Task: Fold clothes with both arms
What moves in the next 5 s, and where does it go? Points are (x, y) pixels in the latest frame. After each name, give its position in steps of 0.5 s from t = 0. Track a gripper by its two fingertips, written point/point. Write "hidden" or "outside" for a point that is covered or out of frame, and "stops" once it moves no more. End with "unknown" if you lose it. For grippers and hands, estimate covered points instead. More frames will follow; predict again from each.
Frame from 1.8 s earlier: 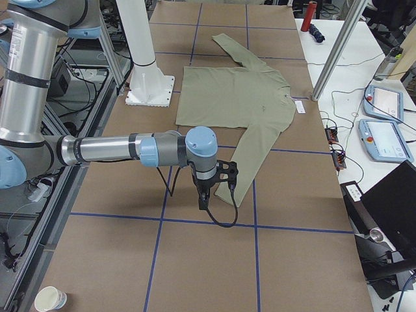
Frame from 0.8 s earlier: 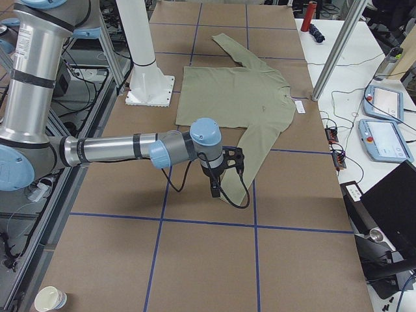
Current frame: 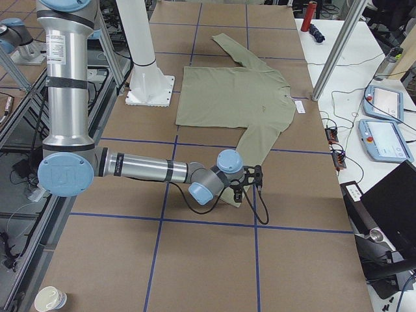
olive green long-sleeve shirt: (240, 105) (240, 105) (240, 105) (240, 105) (240, 105) (240, 105) (239, 101) (238, 98) (238, 96) stops
robot's right gripper: (239, 181)/(240, 198) (238, 194)/(239, 208) (237, 197)/(237, 210) (237, 196)/(237, 209) (237, 197)/(237, 209) (238, 198)/(238, 199) (244, 170)/(244, 171) (258, 114)/(258, 115) (268, 73)/(268, 73) (262, 60)/(262, 60) (255, 56)/(255, 56)

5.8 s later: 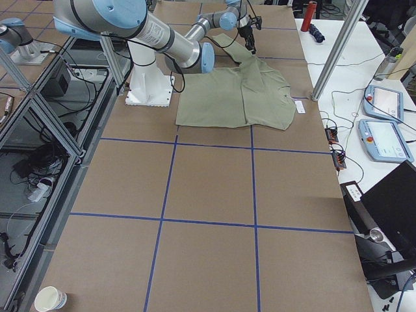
robot's left gripper: outside outside (243, 7)/(238, 12) (226, 17)/(221, 23) (218, 26)/(213, 33) (216, 33)/(211, 39) (215, 36)/(211, 40) (214, 38)/(212, 40) (213, 39)/(213, 39) (226, 33)/(226, 33) (252, 28)/(252, 28)
robot's right gripper: (255, 51)/(254, 54) (268, 51)/(266, 60) (289, 80)/(291, 91) (292, 113)/(298, 127) (289, 122)/(295, 137) (288, 123)/(295, 138) (288, 123)/(295, 138) (289, 122)/(295, 137) (288, 123)/(295, 138) (288, 135)/(296, 151) (288, 144)/(296, 161)

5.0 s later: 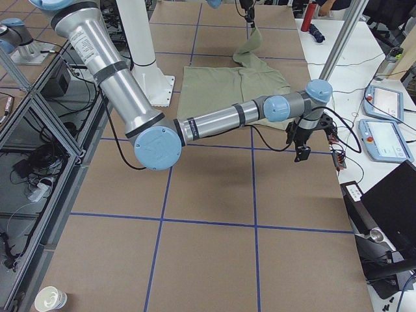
robot's left gripper: (251, 28)/(251, 28) (269, 42)/(269, 42) (259, 76)/(259, 76) (247, 95)/(247, 95) (241, 98)/(240, 100) (250, 72)/(245, 78) (263, 40)/(256, 46) (266, 26)/(259, 30) stops
robot's right gripper: (288, 144)/(296, 161) (289, 144)/(297, 161) (290, 143)/(298, 160) (290, 143)/(298, 160) (289, 142)/(297, 158) (283, 130)/(290, 146) (272, 105)/(276, 117) (256, 90)/(259, 98) (250, 94)/(252, 99) (251, 95)/(253, 99) (250, 98)/(252, 101)

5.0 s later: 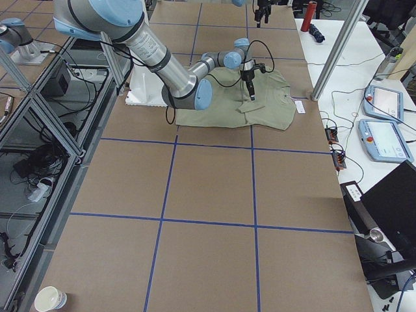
robot's left gripper: (265, 25)/(258, 29) (265, 25)/(258, 29) (265, 25)/(258, 29) (266, 25)/(258, 29) (266, 25)/(258, 29) (266, 25)/(258, 29) (265, 24)/(258, 28) (260, 23)/(255, 27) (237, 26)/(234, 30) (215, 40)/(214, 42) (193, 55)/(195, 58)
robot's right gripper: (250, 98)/(252, 101) (249, 99)/(251, 101) (249, 99)/(251, 101) (250, 100)/(251, 100) (255, 104)/(255, 104) (264, 114)/(264, 114) (267, 116)/(267, 116) (259, 104)/(263, 111) (240, 96)/(239, 108) (213, 97)/(209, 111) (203, 103)/(197, 117)

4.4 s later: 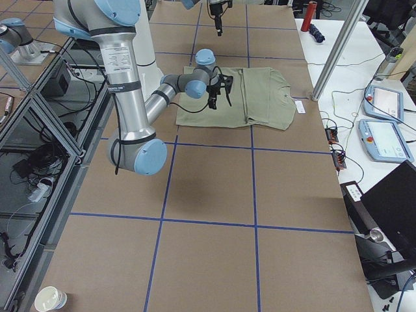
robot's left gripper: (219, 36)/(218, 39) (197, 53)/(198, 56) (186, 62)/(187, 64) (185, 64)/(187, 67) (185, 66)/(186, 68) (185, 67)/(186, 70) (185, 68)/(186, 70) (186, 69)/(186, 69) (186, 65)/(187, 65) (190, 62)/(190, 62) (190, 59)/(190, 59)
robot's right gripper: (217, 96)/(213, 109) (203, 102)/(198, 116) (202, 103)/(196, 117) (202, 103)/(196, 117) (202, 103)/(196, 117) (202, 103)/(196, 117) (202, 103)/(196, 117) (201, 104)/(195, 118) (199, 114)/(191, 127) (193, 116)/(185, 127) (187, 115)/(180, 126)

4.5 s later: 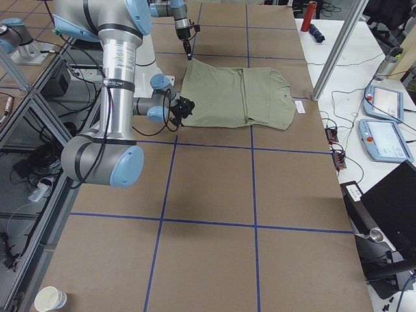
robot's left gripper: (190, 61)/(190, 61) (190, 59)/(190, 59) (190, 59)/(190, 59) (190, 59)/(190, 59) (190, 59)/(190, 59) (180, 51)/(180, 51) (174, 29)/(174, 29) (204, 45)/(204, 45) (236, 45)/(236, 45) (250, 54)/(250, 54) (256, 62)/(256, 62)
robot's right gripper: (192, 115)/(184, 126) (187, 115)/(179, 126) (182, 117)/(175, 126) (179, 118)/(174, 127) (177, 122)/(177, 122) (169, 105)/(168, 105) (169, 90)/(169, 90) (199, 88)/(199, 88) (236, 92)/(236, 92) (258, 104)/(258, 105) (265, 115)/(265, 115)

